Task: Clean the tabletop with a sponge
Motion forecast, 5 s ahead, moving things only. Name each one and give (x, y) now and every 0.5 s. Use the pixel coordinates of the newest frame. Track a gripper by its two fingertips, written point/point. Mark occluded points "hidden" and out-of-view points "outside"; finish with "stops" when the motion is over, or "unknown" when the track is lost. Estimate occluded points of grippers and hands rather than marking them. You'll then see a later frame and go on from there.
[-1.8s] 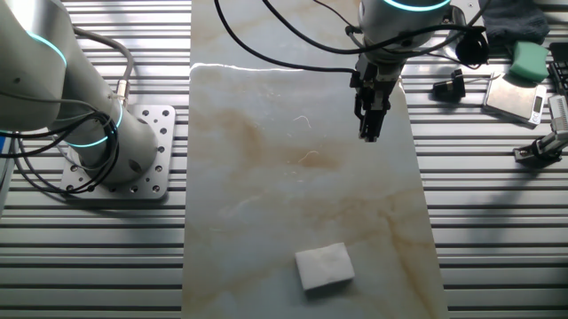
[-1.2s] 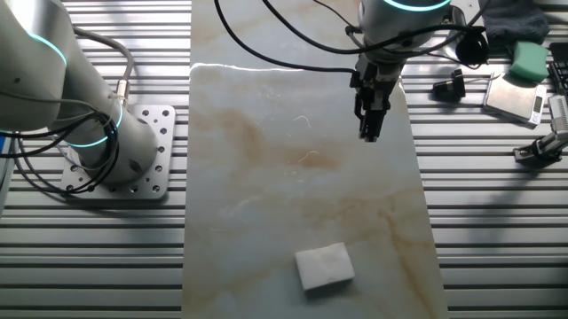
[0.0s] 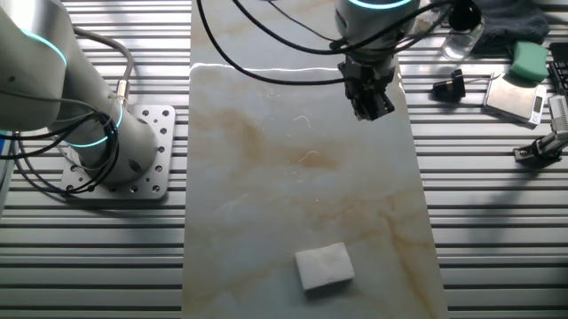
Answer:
gripper: (359, 111)/(365, 120) (362, 115)/(362, 115) (362, 116)/(362, 116) (364, 116)/(364, 116) (364, 117)/(364, 117) (370, 147)/(370, 147) (371, 182)/(371, 182) (369, 186)/(369, 186) stops

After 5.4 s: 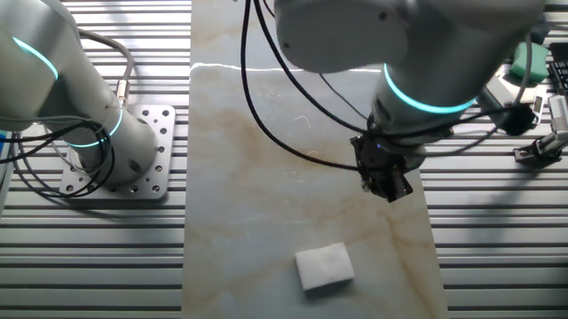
gripper: (368, 188)/(368, 188) (368, 191)/(368, 191) (362, 230)/(363, 234) (348, 248)/(359, 268) (343, 253)/(357, 274) (340, 243)/(360, 282) (341, 241)/(357, 282) (340, 241)/(355, 281) stops

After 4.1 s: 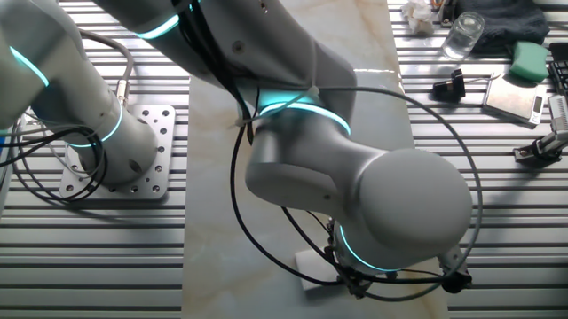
gripper: (336, 240)/(350, 280) (336, 241)/(350, 281) (336, 241)/(351, 280) (334, 241)/(349, 281) (330, 242)/(345, 281) (325, 250)/(340, 289) (324, 250)/(338, 288) (325, 254)/(336, 283) (329, 264)/(332, 273) stops

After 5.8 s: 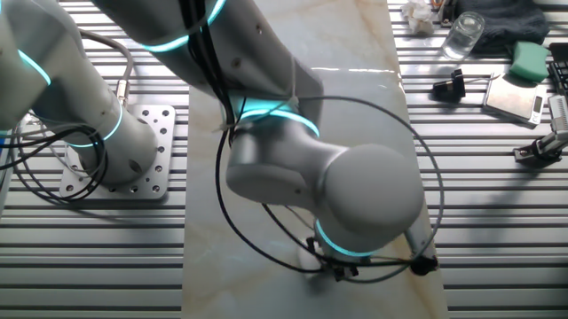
white sponge: (323, 254) (325, 240) (328, 217) (329, 215) (330, 214) (330, 215) (329, 215) (326, 209) (319, 196) (314, 182) (311, 169)
gripper: (329, 253)/(331, 256) (330, 236)/(331, 240) (333, 214)/(334, 218) (335, 212)/(336, 216) (335, 213)/(336, 217) (335, 213)/(336, 217) (334, 212)/(335, 216) (332, 210)/(333, 213) (323, 191)/(324, 195) (319, 181)/(320, 184) (317, 169)/(317, 172)

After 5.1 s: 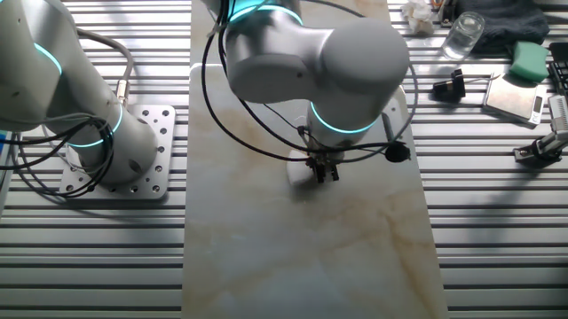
gripper: (316, 166)/(317, 169) (315, 167)/(316, 170) (315, 168)/(316, 172) (315, 170)/(316, 173) (315, 170)/(316, 174) (313, 164)/(317, 179) (313, 163)/(317, 180) stops

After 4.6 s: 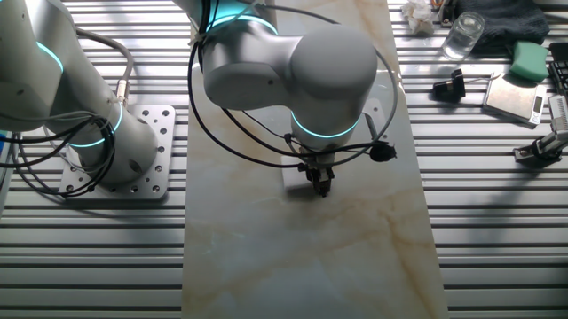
gripper: (310, 158)/(317, 184) (310, 158)/(317, 184) (310, 158)/(317, 184) (307, 155)/(315, 186) (305, 156)/(312, 181) (306, 157)/(315, 185) (305, 153)/(316, 185) (304, 152)/(315, 185) (306, 157)/(313, 182) (307, 161)/(312, 178) (309, 168)/(310, 172)

